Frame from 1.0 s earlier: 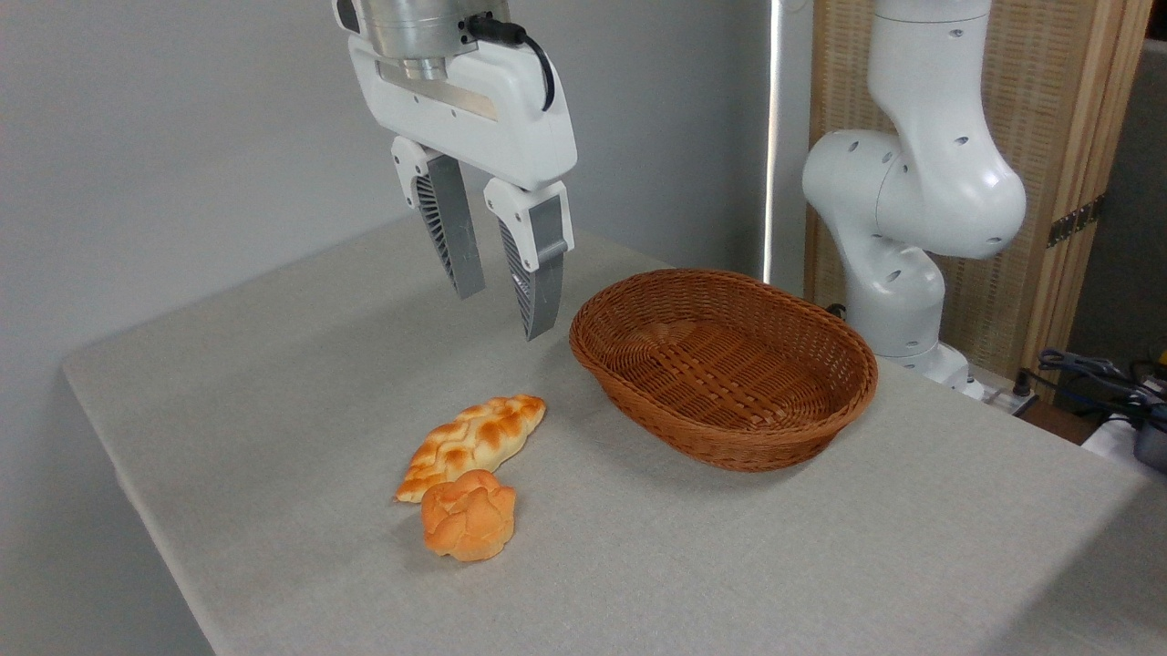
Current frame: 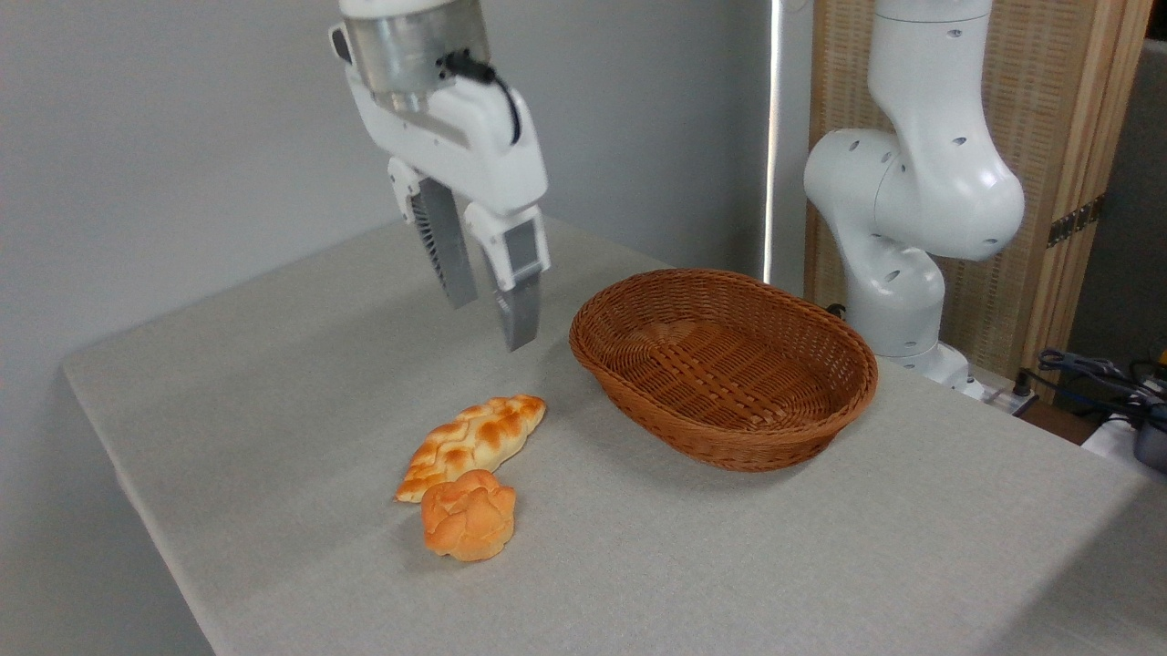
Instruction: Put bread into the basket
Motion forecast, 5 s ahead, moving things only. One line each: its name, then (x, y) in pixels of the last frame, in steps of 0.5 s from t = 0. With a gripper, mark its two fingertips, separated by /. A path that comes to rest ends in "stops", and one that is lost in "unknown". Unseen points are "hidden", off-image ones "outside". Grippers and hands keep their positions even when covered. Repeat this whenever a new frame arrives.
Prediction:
long braided bread: (470, 446) (470, 446) (470, 446) (470, 446) (470, 446) (458, 441) (557, 335) (639, 254) (651, 277) (663, 299) (672, 317)
robot gripper: (459, 306)/(518, 348) (454, 362)/(511, 399) (448, 417)/(505, 451) (454, 434)/(509, 468) (458, 436)/(509, 468) (452, 432)/(489, 454) (549, 328)/(585, 346) (630, 249)/(665, 265) (642, 270)/(679, 288) (655, 292)/(693, 311) (653, 297)/(695, 320)

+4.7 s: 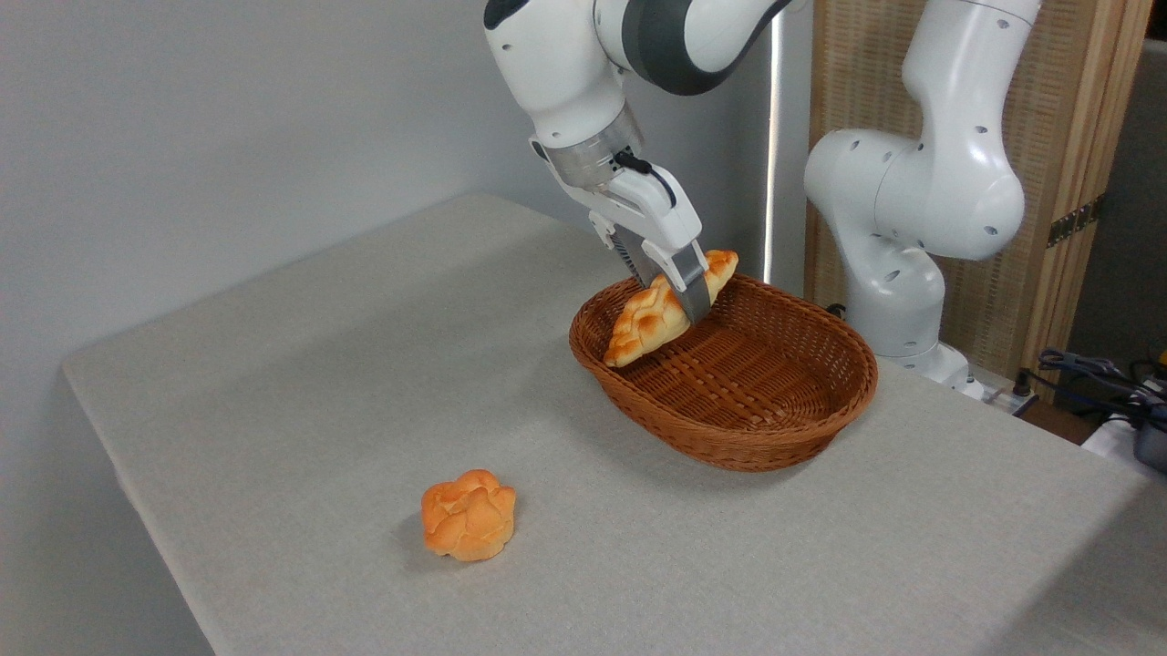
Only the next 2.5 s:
long braided bread: (667, 308) (675, 323) (682, 339) stops
robot gripper: (660, 301)/(698, 321) (648, 295)/(693, 319) (636, 290)/(687, 317) (509, 233)/(562, 270) (411, 250)/(469, 294) (416, 259)/(480, 304)

